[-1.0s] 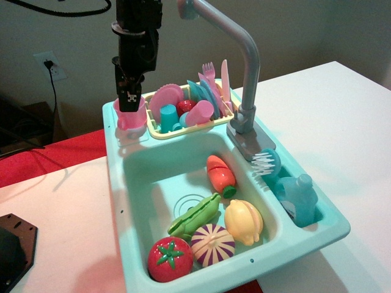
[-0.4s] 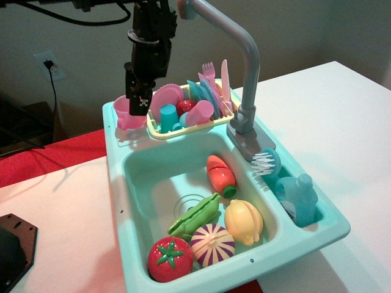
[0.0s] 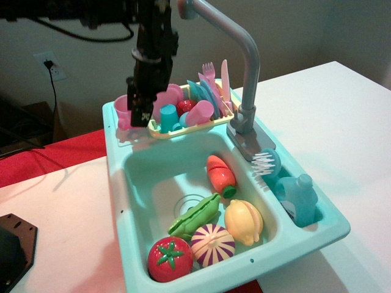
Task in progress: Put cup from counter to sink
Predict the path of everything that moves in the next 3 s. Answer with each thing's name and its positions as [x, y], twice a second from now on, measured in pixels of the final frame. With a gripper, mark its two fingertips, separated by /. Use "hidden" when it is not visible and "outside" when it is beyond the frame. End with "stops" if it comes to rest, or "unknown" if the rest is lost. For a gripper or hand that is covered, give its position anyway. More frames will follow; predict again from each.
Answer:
pink cup with handle: [130, 112] [131, 112] [132, 110] [151, 90] [177, 117] [189, 137] [172, 181]
black robot gripper: [140, 125]/[136, 109] [136, 129]/[134, 117] [135, 126]/[134, 120] [155, 109]/[153, 101] [182, 137]/[180, 129] [193, 157]/[191, 149] [192, 161]/[188, 150]

